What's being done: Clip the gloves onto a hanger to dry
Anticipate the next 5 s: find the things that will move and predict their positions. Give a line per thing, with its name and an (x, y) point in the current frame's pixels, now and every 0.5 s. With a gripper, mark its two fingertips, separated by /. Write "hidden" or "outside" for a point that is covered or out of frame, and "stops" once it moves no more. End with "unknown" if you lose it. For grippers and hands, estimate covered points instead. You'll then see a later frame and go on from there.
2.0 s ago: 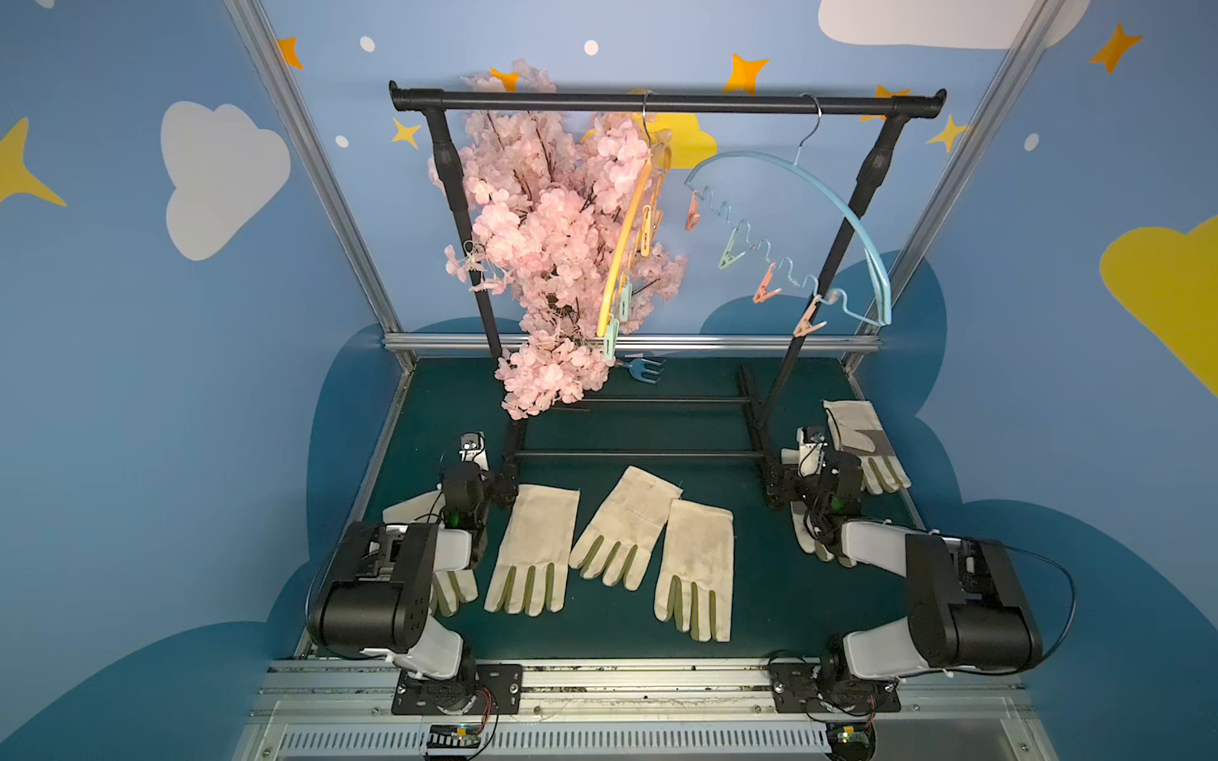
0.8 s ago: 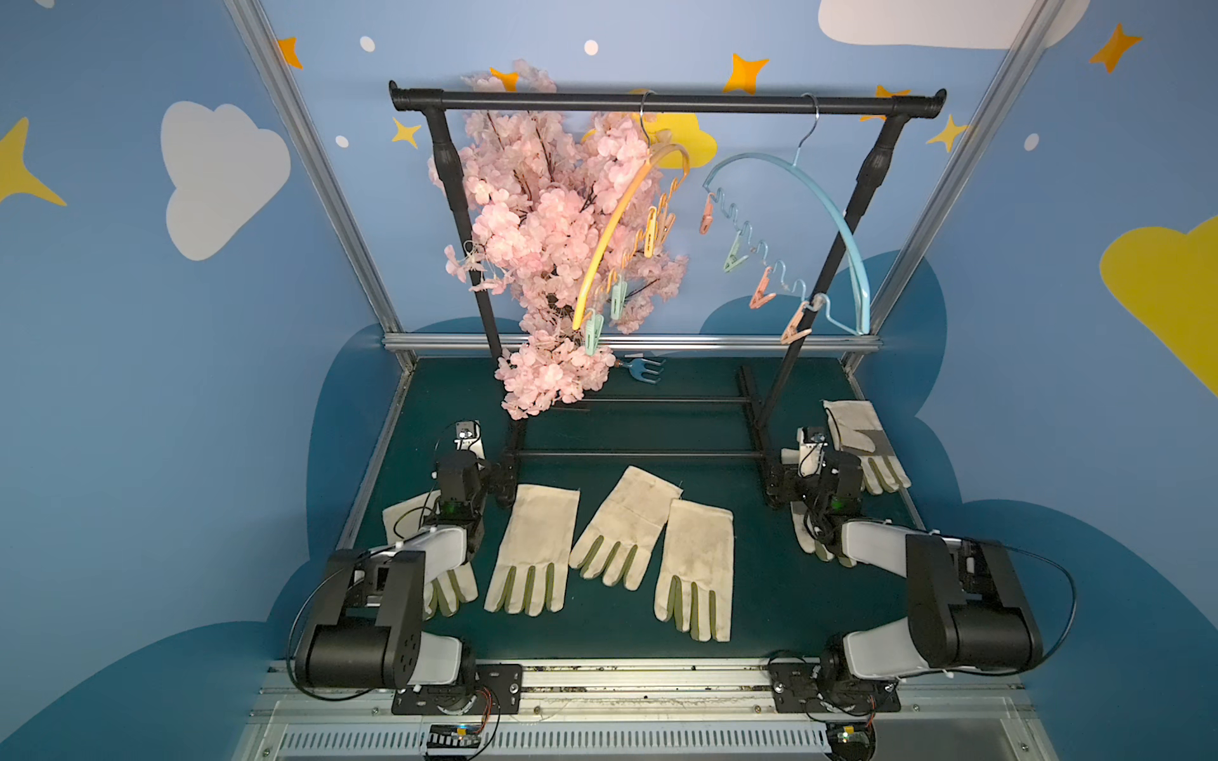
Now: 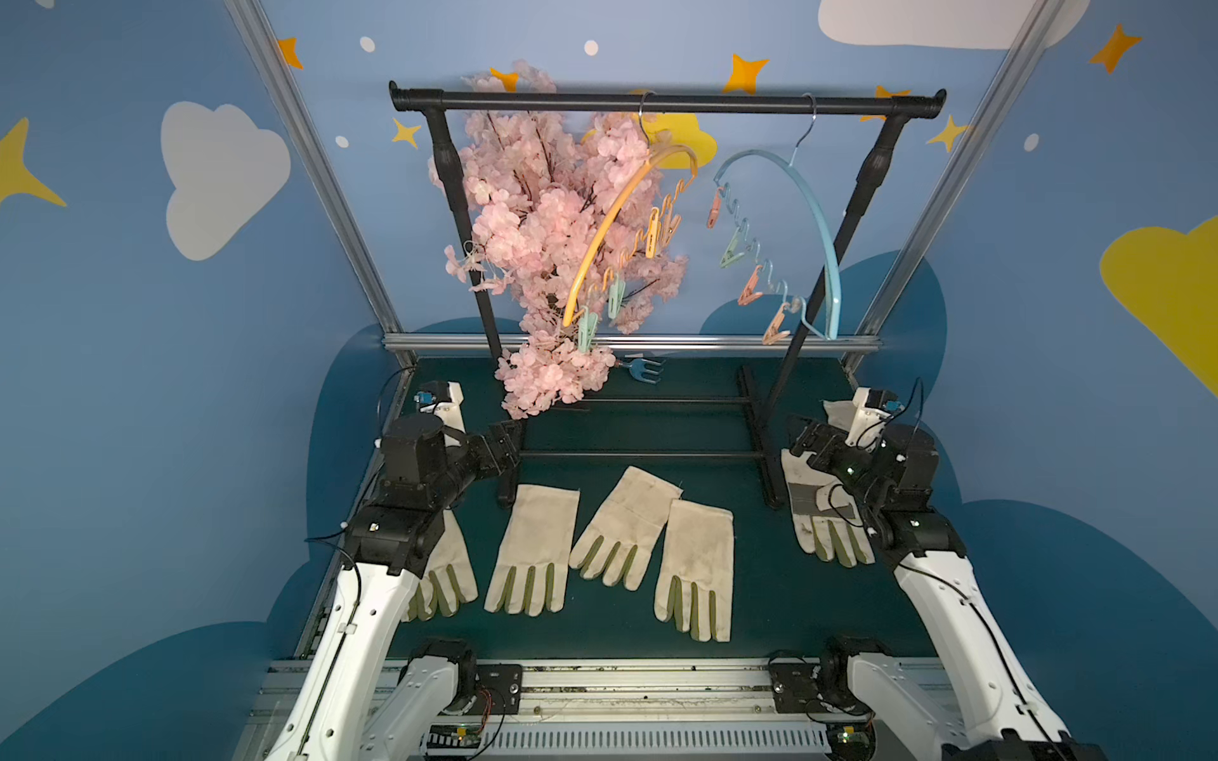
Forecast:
yellow clip hanger: (624, 232) (626, 234) (626, 234) (626, 234) (622, 228) (615, 220) (614, 215) (606, 217) (588, 221) stops
blue clip hanger: (780, 244) (792, 242) (792, 242) (781, 242) (780, 242) (778, 236) (783, 223) (788, 219) (783, 218) (797, 218) (806, 223)
robot's left gripper: (479, 436)/(520, 426) (534, 433)/(573, 434) (536, 359)/(578, 364) (573, 305)/(612, 315) (557, 294)/(576, 299) (543, 288)/(554, 290) (550, 285)/(556, 287) (546, 287)/(552, 289) (531, 298)/(536, 299) stops
robot's right gripper: (787, 418)/(825, 431) (714, 454)/(751, 452) (660, 418)/(699, 403) (631, 404)/(670, 382) (606, 361)/(646, 336) (631, 284)/(664, 268) (650, 239)/(673, 233) (645, 242)/(666, 238) (611, 262)/(632, 257) (621, 244)/(643, 239) (600, 252)/(624, 247)

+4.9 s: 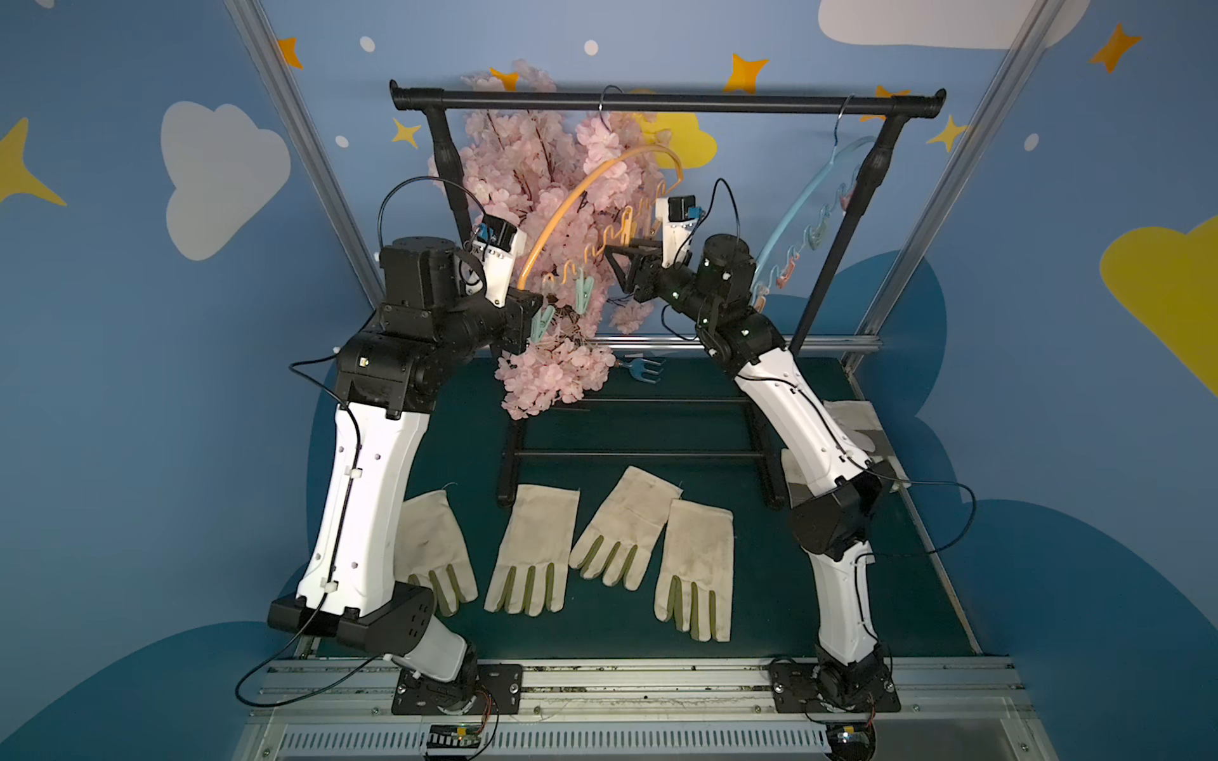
robot's right gripper: (606, 248)/(629, 243) (588, 282)/(613, 275) (624, 251)/(647, 244) (638, 244)/(655, 240) (641, 242)/(659, 240) (641, 243)/(659, 241) (635, 247)/(654, 245) (652, 246)/(667, 247) (666, 245)/(687, 248) (654, 246)/(668, 246) (670, 240)/(683, 242)

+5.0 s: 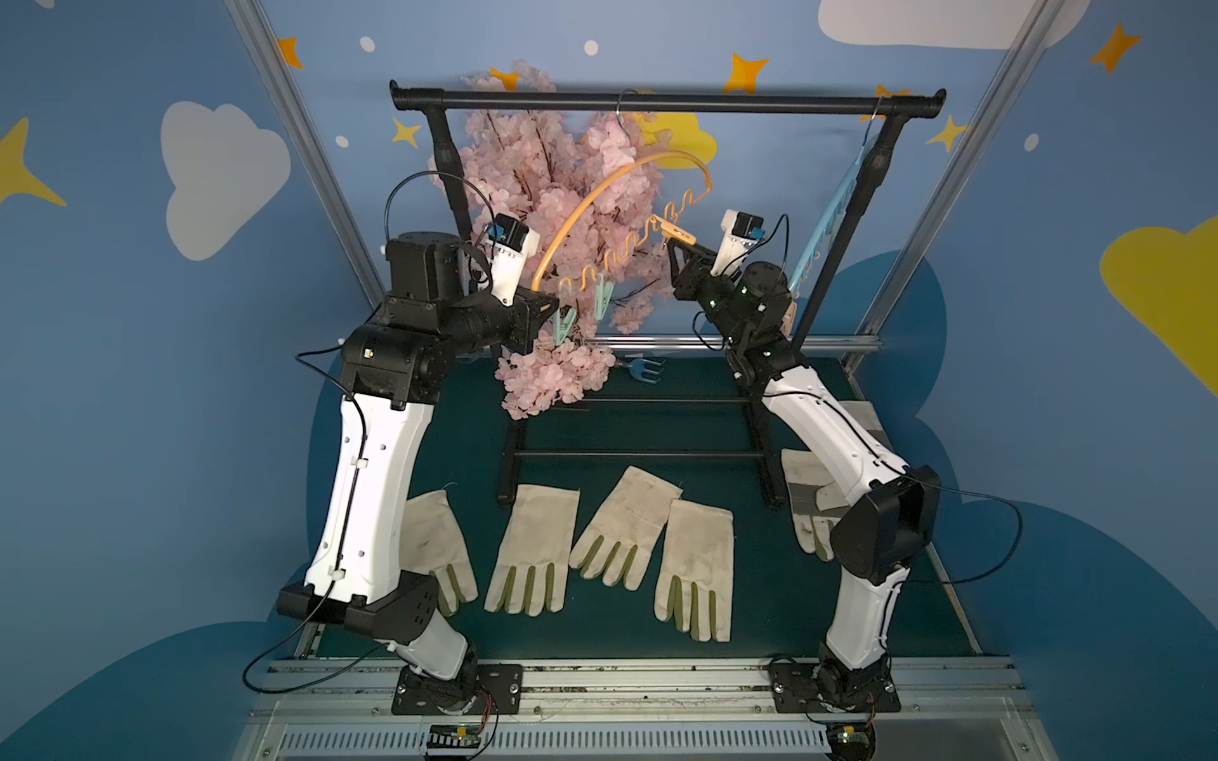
robot's left gripper: (551, 301)/(556, 303) (552, 302)/(556, 304) (553, 302)/(558, 304) (556, 302)/(560, 304) (555, 302)/(559, 305) (556, 303)/(560, 305) (556, 304)/(560, 306) (556, 304)/(561, 306) (518, 325)/(557, 336) (506, 452)/(530, 446) (603, 486)/(618, 482)
robot's right gripper: (670, 240)/(683, 242) (684, 217)/(697, 219) (655, 243)/(676, 244) (645, 246)/(668, 244) (650, 239)/(670, 236) (649, 239)/(663, 237) stops

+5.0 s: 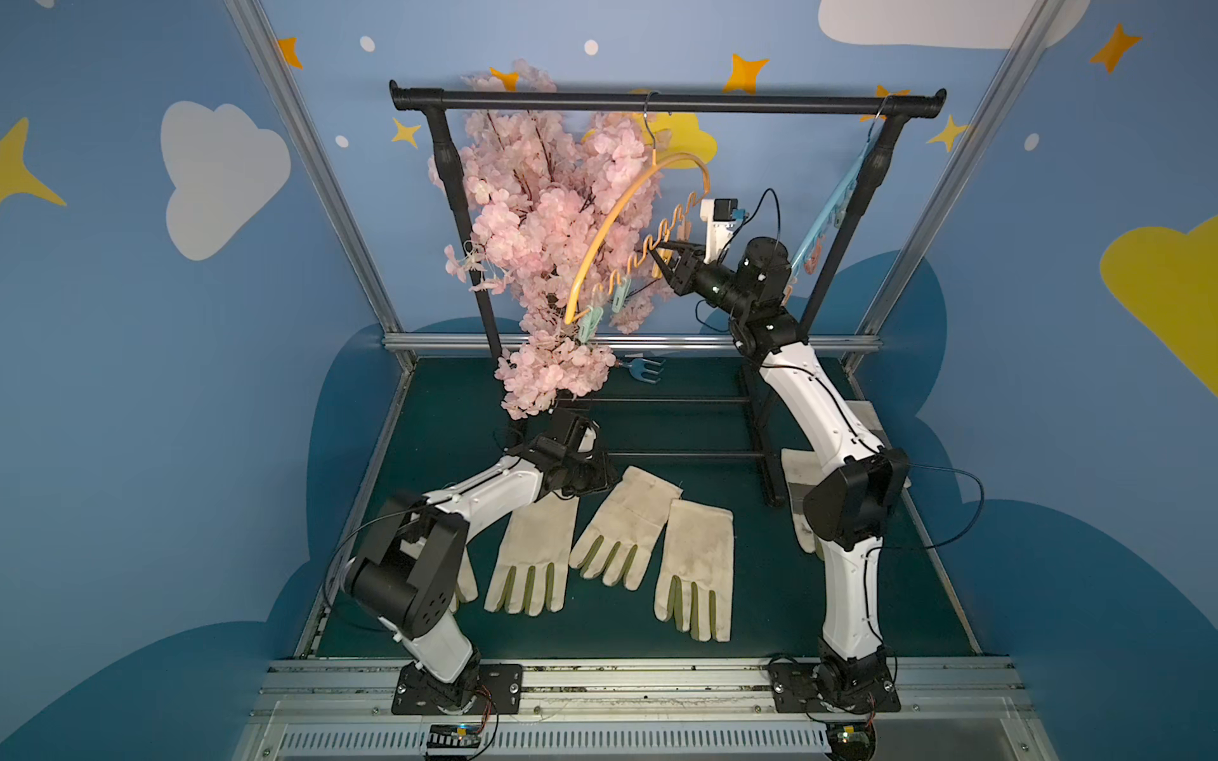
cream glove with green fingers: (624, 527) (624, 529) (624, 531) (625, 508) (625, 455) (626, 403) (622, 361) (625, 340) stops
robot's left gripper: (607, 484)/(622, 480) (623, 477)/(643, 475) (627, 474)/(644, 477) (626, 481)/(626, 481) (625, 426)/(625, 426) (619, 344)/(620, 344) (619, 309)/(619, 309) (624, 274)/(624, 274) stops

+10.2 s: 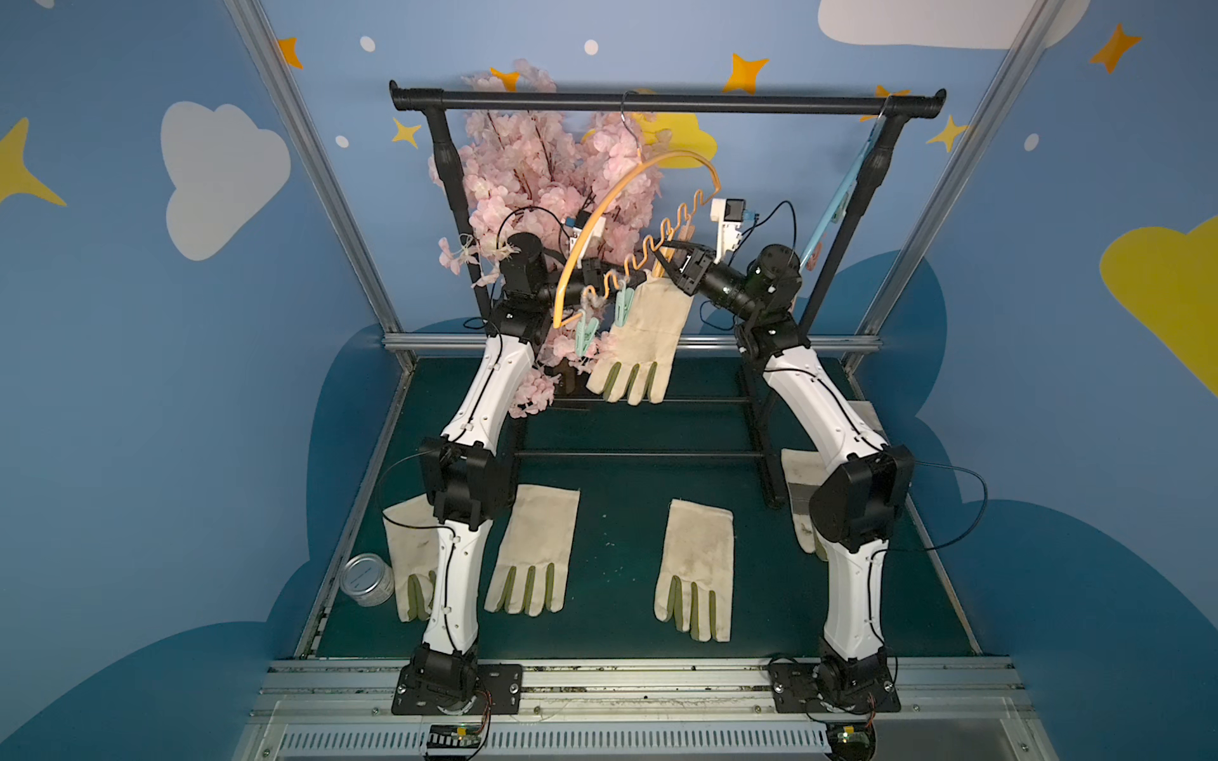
blue clip hanger: (832, 223) (832, 223) (828, 224) (832, 222) (835, 219) (832, 236) (839, 242) (847, 245) (858, 245) (850, 239) (868, 242)
cream glove with green fingers: (641, 341) (638, 333) (630, 337) (630, 330) stops
robot's left gripper: (646, 278)/(646, 278) (646, 271)/(646, 271) (646, 273)/(646, 273) (640, 283)/(644, 278) (615, 303)/(631, 296) (586, 358)/(610, 354) (558, 452)/(585, 451) (593, 524)/(620, 525) (575, 421)/(609, 428) (539, 343)/(581, 352) (548, 303)/(587, 314)
robot's right gripper: (654, 241)/(658, 241) (653, 241)/(657, 241) (649, 252)/(659, 252) (651, 257)/(664, 258) (656, 260)/(669, 260) (633, 305)/(646, 303) (611, 391)/(626, 386) (647, 461)/(668, 454) (633, 387)/(653, 375) (615, 322)/(633, 312) (599, 304)/(619, 293)

